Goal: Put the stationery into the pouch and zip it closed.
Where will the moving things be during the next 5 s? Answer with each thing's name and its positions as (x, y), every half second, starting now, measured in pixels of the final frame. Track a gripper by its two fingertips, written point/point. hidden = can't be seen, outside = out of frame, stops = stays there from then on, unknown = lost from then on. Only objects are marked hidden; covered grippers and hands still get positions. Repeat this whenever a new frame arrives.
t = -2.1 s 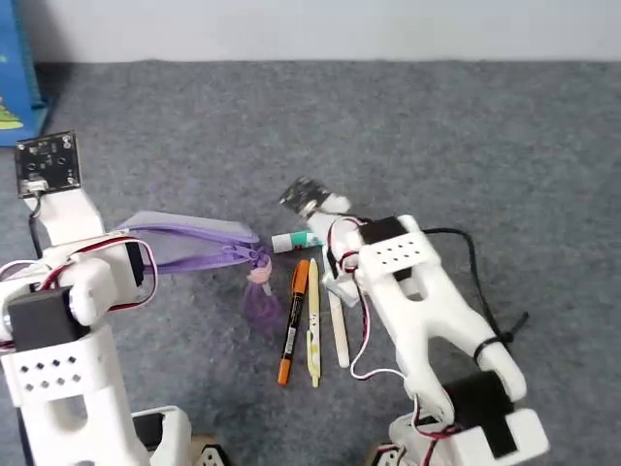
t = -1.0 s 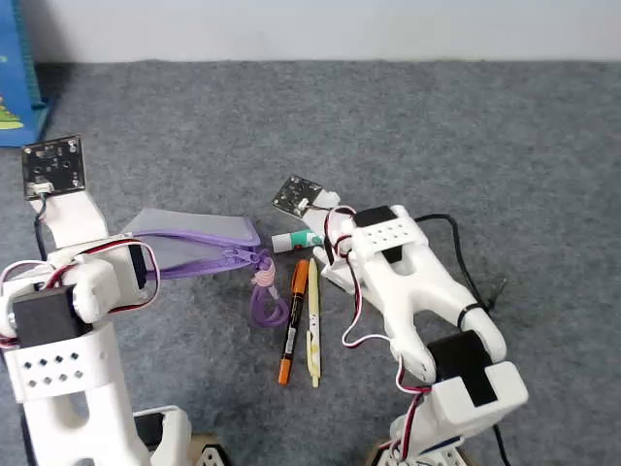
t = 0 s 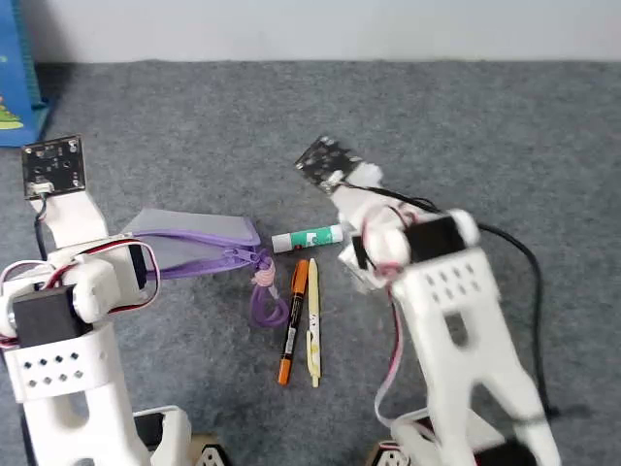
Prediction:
purple mesh zipper pouch: (184, 246) (174, 247) (163, 249) (163, 249) (163, 249) (165, 248) (168, 247) (172, 244) (186, 239) (195, 234) (192, 232)
pale green eraser: hidden hidden hidden hidden hidden hidden hidden (335, 233) (285, 233) (240, 231) (215, 220)
left gripper: (116, 261)/(123, 258) (107, 264)/(114, 261) (97, 266)/(104, 263) (98, 268)/(105, 265) (98, 269)/(105, 266) (100, 268)/(107, 265) (103, 266)/(110, 263) (107, 262)/(114, 260) (116, 250)/(123, 248) (124, 239)/(130, 237) (121, 236)/(128, 234)
right gripper: (371, 255)/(379, 248) (371, 256)/(383, 247) (371, 257)/(386, 246) (349, 264)/(369, 245) (345, 259)/(361, 245) (339, 249)/(359, 238) (333, 239)/(360, 230) (317, 231)/(349, 222) (264, 231)/(291, 215) (217, 229)/(241, 208) (194, 218)/(217, 199)

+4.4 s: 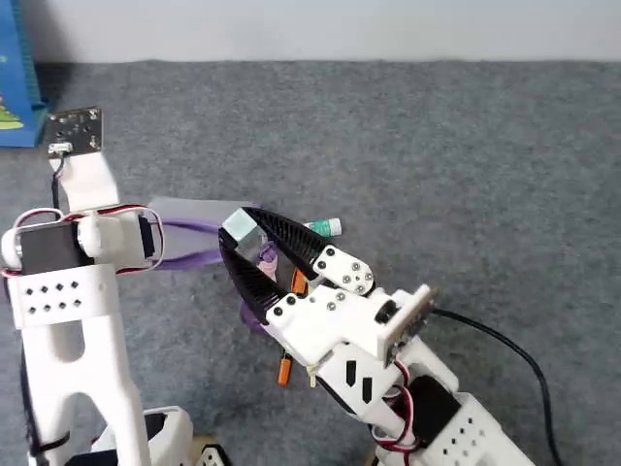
purple mesh zipper pouch: (196, 234) (192, 232) (189, 231) (184, 231) (179, 231) (175, 232) (170, 233) (167, 236) stops
pale yellow pen: (313, 322) hidden hidden hidden hidden hidden hidden (311, 321) (307, 319) (318, 325) (336, 327)
pale green eraser: (245, 233) (220, 222) (195, 212) (194, 208) (203, 209) (186, 218) (169, 226) (160, 234) (161, 243) stops
left gripper: (124, 240)/(131, 238) (121, 237)/(128, 235) (119, 233)/(125, 231) (115, 232)/(121, 231) (110, 233)/(116, 231) (104, 235)/(111, 233) (99, 238)/(106, 235) (97, 240)/(103, 237) stops
right gripper: (222, 231)/(245, 210) (198, 221)/(222, 201) (174, 210)/(198, 192) (169, 204)/(198, 180) (186, 205)/(223, 174) (245, 226)/(278, 205) (304, 246)/(333, 236) (329, 260)/(355, 256) (304, 266)/(324, 261) (308, 267)/(321, 263) (324, 258)/(342, 253)

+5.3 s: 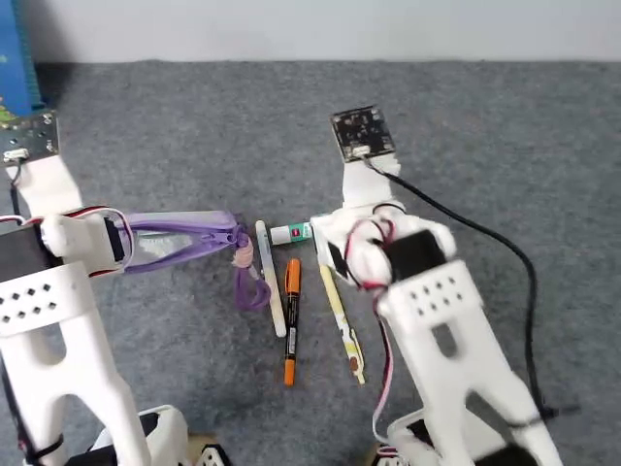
pale yellow pen: (343, 322) (343, 322) (342, 323) (342, 324) (333, 289) (268, 247) (229, 224) (207, 214) (185, 227) (162, 246) (142, 256)
right gripper: (339, 243)/(365, 237) (328, 267)/(353, 258) (323, 271)/(343, 263) (320, 269)/(334, 264) (310, 238)/(325, 233) (247, 204)/(269, 195) (214, 191)/(241, 179) (201, 193)/(232, 178) (196, 197)/(231, 175) (192, 203)/(232, 172) (264, 199)/(307, 186)

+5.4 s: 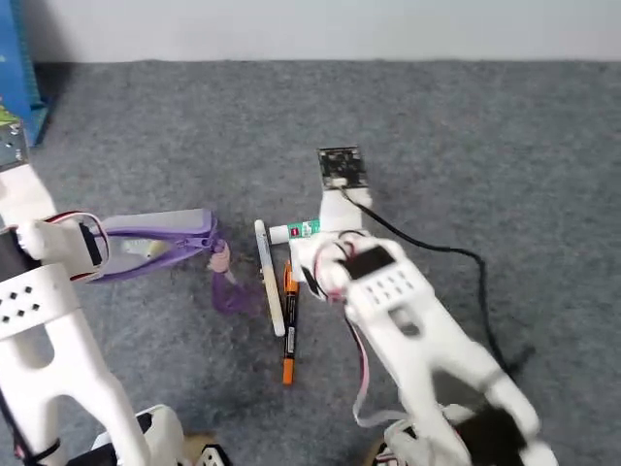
purple mesh zipper pouch: (145, 245) (144, 244) (144, 244) (144, 244) (144, 244) (144, 244) (150, 239) (177, 228) (178, 222) stops
pale yellow pen: (130, 259) (128, 259) (128, 259) (128, 259) (128, 259) (128, 259) (135, 253) (149, 231) (155, 231) stops
orange and black marker: (290, 320) (287, 321) (286, 325) (285, 325) (296, 317) (304, 320) (281, 283) (261, 225) (246, 191) (218, 191) (192, 198)
pale green eraser: (140, 247) (139, 247) (139, 247) (139, 247) (139, 247) (139, 247) (144, 243) (159, 224) (163, 232) stops
left gripper: (77, 252)/(83, 249) (76, 255)/(82, 252) (77, 255)/(83, 252) (77, 255)/(83, 252) (77, 255)/(83, 252) (77, 255)/(83, 252) (85, 250)/(92, 248) (106, 234)/(113, 232) (110, 227)/(116, 225) stops
right gripper: (304, 249)/(338, 243) (280, 267)/(304, 262) (266, 267)/(290, 262) (276, 270)/(291, 266) (290, 267)/(303, 265) (292, 262)/(306, 259) (257, 219)/(277, 212) (247, 160)/(271, 150) (245, 139)/(272, 126) (215, 147)/(239, 134) (195, 160)/(221, 144)

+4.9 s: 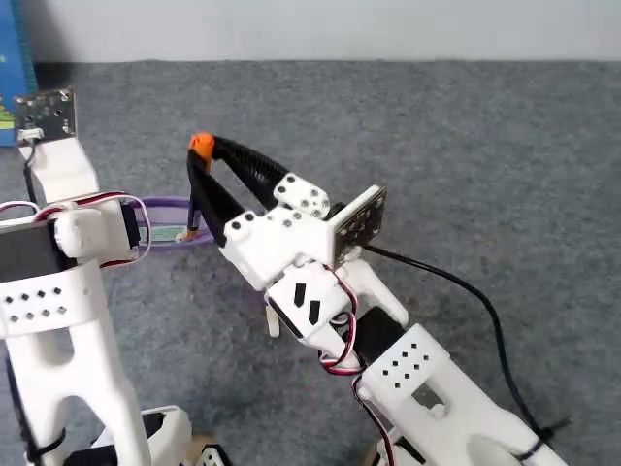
purple mesh zipper pouch: (178, 222) (175, 222) (162, 224) (151, 227) (142, 229) (142, 230) (142, 230) (142, 230) (142, 231) (144, 231) (152, 229)
orange and black marker: (196, 190) (175, 227) (113, 244) (101, 248) (92, 252) (92, 253) (92, 253) (92, 253) (92, 254) (94, 255) (104, 253)
green and white glue stick: hidden hidden (306, 231) (306, 231) (306, 231) hidden hidden hidden (321, 223) (290, 204) (222, 198)
left gripper: (110, 228)/(116, 226) (107, 228)/(114, 226) (91, 233)/(98, 230) (81, 237)/(88, 234) (73, 240)/(80, 237) (74, 243)/(81, 240) (74, 243)/(81, 240) (74, 243)/(81, 240) (74, 243)/(81, 240) (77, 244)/(83, 241) (84, 240)/(91, 237)
right gripper: (190, 153)/(213, 141) (213, 186)/(252, 156) (294, 183)/(336, 180) (289, 217)/(317, 202) (284, 244)/(300, 221) (278, 241)/(290, 225) (290, 229)/(304, 216) (302, 218)/(319, 207) (299, 203)/(322, 195) (262, 188)/(297, 181) (194, 189)/(230, 174)

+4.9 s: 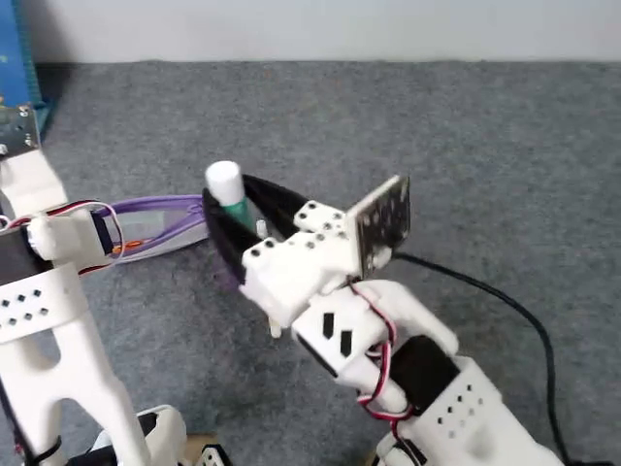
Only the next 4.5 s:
purple mesh zipper pouch: (152, 229) (152, 229) (148, 232) (148, 232) (149, 233) (153, 232) (152, 240) (145, 246) (137, 247) (135, 248)
cream and gray pen: (269, 279) hidden hidden hidden hidden (269, 279) (269, 279) (266, 279) (274, 279) (290, 279)
orange and black marker: (104, 253) (104, 253) (101, 257) (101, 257) hidden hidden (85, 267) (80, 270) stops
green and white glue stick: (234, 201) (174, 187) (162, 183) (155, 196) (140, 236) (143, 234) (143, 242) (140, 249) hidden hidden
left gripper: (84, 240)/(91, 237) (84, 240)/(91, 237) (82, 243)/(88, 240) (82, 243)/(89, 240) (83, 242)/(90, 239) (85, 241)/(92, 238) (79, 252)/(86, 248) (72, 264)/(79, 260) (67, 266)/(74, 262) (68, 268)/(75, 264)
right gripper: (206, 192)/(242, 178) (146, 175)/(182, 158) (134, 173)/(169, 156) (135, 179)/(171, 160) (169, 185)/(206, 157) (284, 169)/(294, 168) (285, 227)/(309, 223) (261, 248)/(283, 243) (261, 245)/(277, 241) (276, 237)/(288, 234)

